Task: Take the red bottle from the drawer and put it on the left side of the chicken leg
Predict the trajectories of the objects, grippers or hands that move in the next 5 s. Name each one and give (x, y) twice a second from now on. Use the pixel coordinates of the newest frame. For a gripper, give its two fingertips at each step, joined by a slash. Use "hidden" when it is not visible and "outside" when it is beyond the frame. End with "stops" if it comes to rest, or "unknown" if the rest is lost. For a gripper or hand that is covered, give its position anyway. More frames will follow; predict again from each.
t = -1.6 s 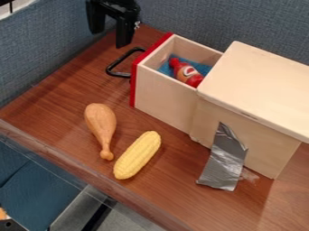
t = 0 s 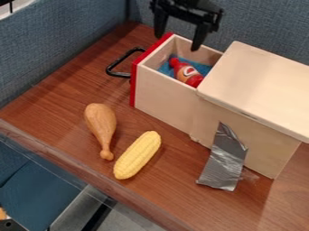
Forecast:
red bottle: (188, 74) (187, 75) (186, 75) (184, 75) (183, 76) (182, 75) (182, 75) (182, 75) (183, 72) (183, 54) (154, 26)
black robot gripper: (158, 38)/(194, 50) (160, 54)/(196, 61) (162, 70)/(197, 71) (164, 74)/(193, 70) (172, 71)/(185, 68) (176, 59)/(183, 58) (170, 67)/(193, 61) (166, 80)/(197, 72) (167, 84)/(196, 76) (166, 65)/(195, 59) (138, 36)/(169, 35)

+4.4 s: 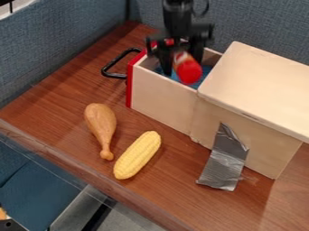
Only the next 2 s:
red bottle: (184, 64) (166, 25) (104, 31) (67, 69) (72, 98)
toy chicken leg: (101, 126) (101, 126) (101, 126) (104, 127) (112, 128)
black robot gripper: (168, 75)/(196, 68) (149, 36)/(181, 33) (93, 35)/(123, 44) (63, 74)/(85, 83) (67, 100)/(88, 111)

